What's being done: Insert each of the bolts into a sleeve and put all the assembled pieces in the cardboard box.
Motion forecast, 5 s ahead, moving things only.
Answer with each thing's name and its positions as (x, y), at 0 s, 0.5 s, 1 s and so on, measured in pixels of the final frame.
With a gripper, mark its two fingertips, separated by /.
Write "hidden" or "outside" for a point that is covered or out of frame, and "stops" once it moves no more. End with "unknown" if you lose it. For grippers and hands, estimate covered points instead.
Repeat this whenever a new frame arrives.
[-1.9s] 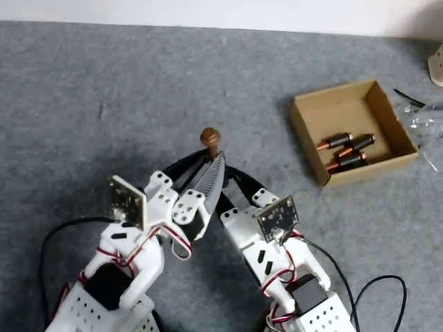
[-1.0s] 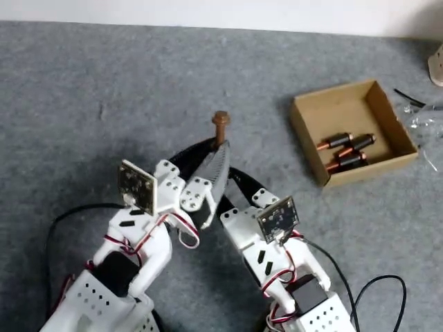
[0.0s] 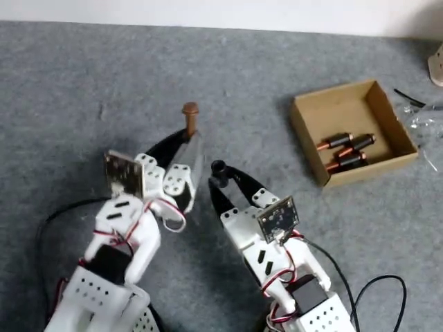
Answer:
copper bolt: (191, 121) (190, 141) hidden (184, 182) (184, 182) (184, 182) (192, 142) (215, 119) (219, 118) (218, 120) (229, 121)
black sleeve: (220, 174) (232, 168) (235, 166) stops
left gripper: (186, 130)/(198, 132) (186, 150)/(196, 151) (182, 173)/(192, 175) (180, 182)/(190, 184) (179, 184)/(190, 185) (179, 185)/(189, 186) (186, 148)/(197, 150) (212, 126)/(223, 128) (216, 126)/(229, 127) (216, 128)/(229, 129) (227, 130)/(240, 130)
right gripper: (210, 180)/(226, 167) (223, 173)/(238, 163) (226, 171)/(242, 161) stops

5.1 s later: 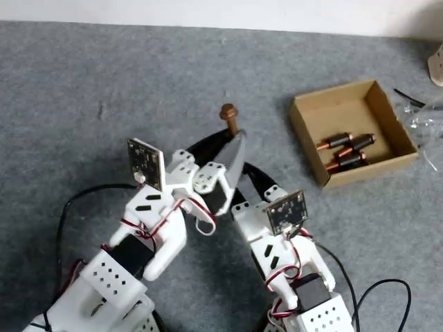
copper bolt: (231, 121) (235, 122) (232, 132) (233, 145) (234, 155) (236, 167) (246, 167) (280, 157) (287, 162) (292, 166) (334, 121)
black sleeve: (236, 166) hidden hidden hidden hidden (236, 170) (246, 167) (280, 159) (287, 163) (292, 167) (333, 122)
left gripper: (229, 130)/(242, 131) (233, 131)/(246, 132) (228, 140)/(241, 142) (230, 150)/(241, 153) (226, 152)/(243, 156) (178, 138)/(211, 130) (157, 141)/(187, 135) (142, 162)/(150, 176) (133, 179)/(143, 185) stops
right gripper: (226, 172)/(243, 163) (226, 173)/(243, 164) (226, 174)/(242, 165) (226, 174)/(242, 165) (226, 174)/(242, 165) (226, 173)/(243, 164) (236, 170)/(252, 161) (270, 160)/(286, 156) (277, 164)/(293, 163) (283, 168)/(298, 167) (325, 121)/(338, 124)

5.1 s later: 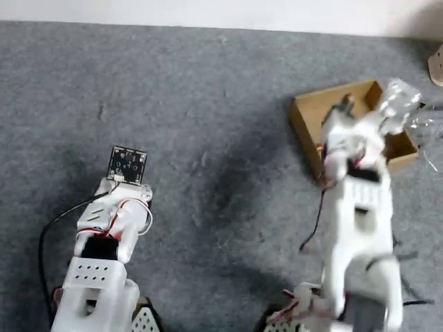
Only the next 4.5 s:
copper bolt: (344, 109) hidden hidden hidden (330, 135) stops
black sleeve: (343, 111) hidden hidden hidden (333, 133) stops
left gripper: (136, 180)/(145, 186) (136, 180)/(145, 186) (136, 179)/(145, 185) (136, 179)/(145, 185) (136, 179)/(145, 185) (136, 179)/(145, 185) (136, 179)/(145, 185) (90, 188)/(107, 195) (105, 218)/(118, 222) (107, 230)/(119, 233)
right gripper: (335, 109)/(348, 113) (331, 130)/(344, 136) (316, 127)/(347, 138) (311, 111)/(350, 129) (284, 143)/(324, 160) (297, 159)/(332, 176) (293, 178)/(327, 194) (291, 181)/(327, 194) (289, 188)/(319, 201) (286, 199)/(307, 211)

